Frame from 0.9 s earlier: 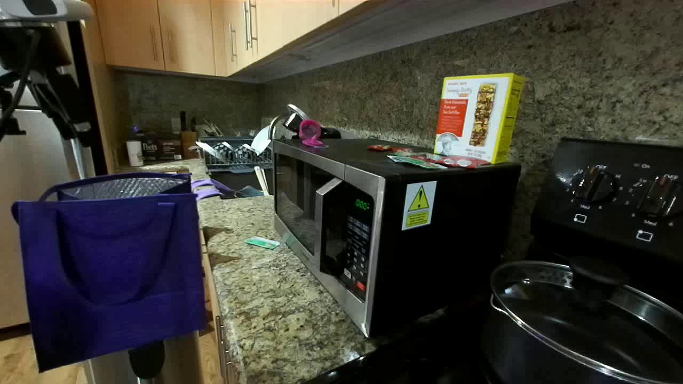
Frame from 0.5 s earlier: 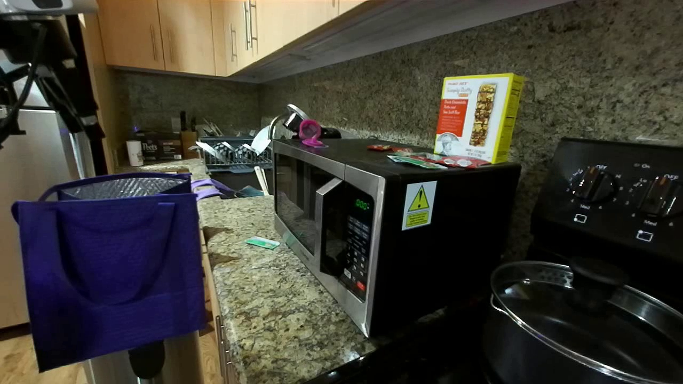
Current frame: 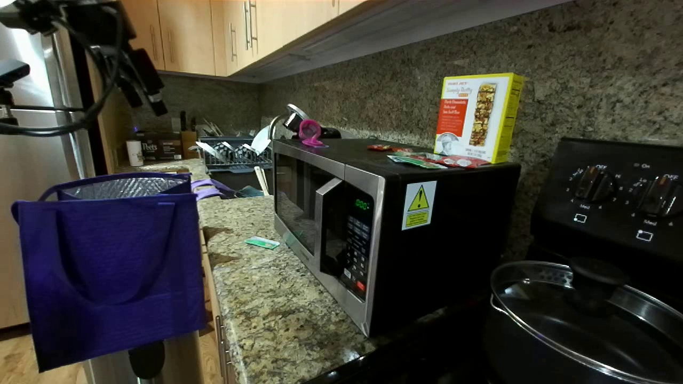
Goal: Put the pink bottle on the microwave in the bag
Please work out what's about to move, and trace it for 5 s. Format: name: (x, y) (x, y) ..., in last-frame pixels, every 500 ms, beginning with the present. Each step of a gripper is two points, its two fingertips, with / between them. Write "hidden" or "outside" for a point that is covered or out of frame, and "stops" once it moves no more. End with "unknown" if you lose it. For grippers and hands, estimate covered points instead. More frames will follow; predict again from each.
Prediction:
gripper: (161, 115)/(139, 108) (224, 112)/(194, 103) (256, 121)/(226, 114) (262, 118)/(233, 111) (286, 112)/(258, 105) (286, 122)/(259, 111) (292, 127)/(264, 116) (301, 128)/(270, 118) (311, 131)/(280, 122) (312, 131)/(281, 122) (305, 133)/(286, 126)

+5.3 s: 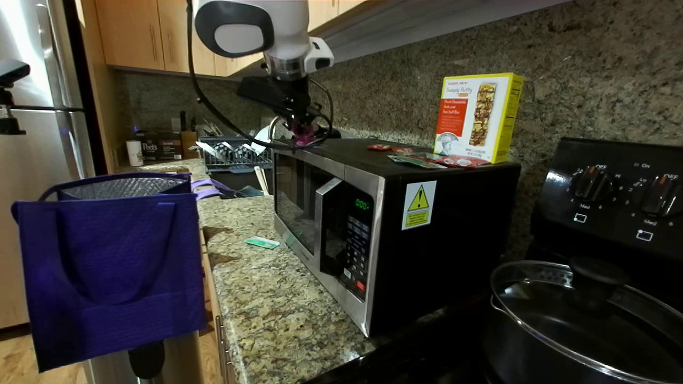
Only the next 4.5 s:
pink bottle: (305, 134) (281, 122) (237, 119) (177, 132) (144, 158) (134, 197) hidden hidden hidden hidden
gripper: (300, 132)/(291, 128) (289, 120)/(286, 119) (227, 120)/(223, 119) (168, 125)/(164, 125) (129, 157)/(125, 157) (131, 203)/(128, 204) (130, 225)/(125, 225) (151, 211)/(129, 210) (186, 168)/(155, 167) (216, 127)/(190, 130)

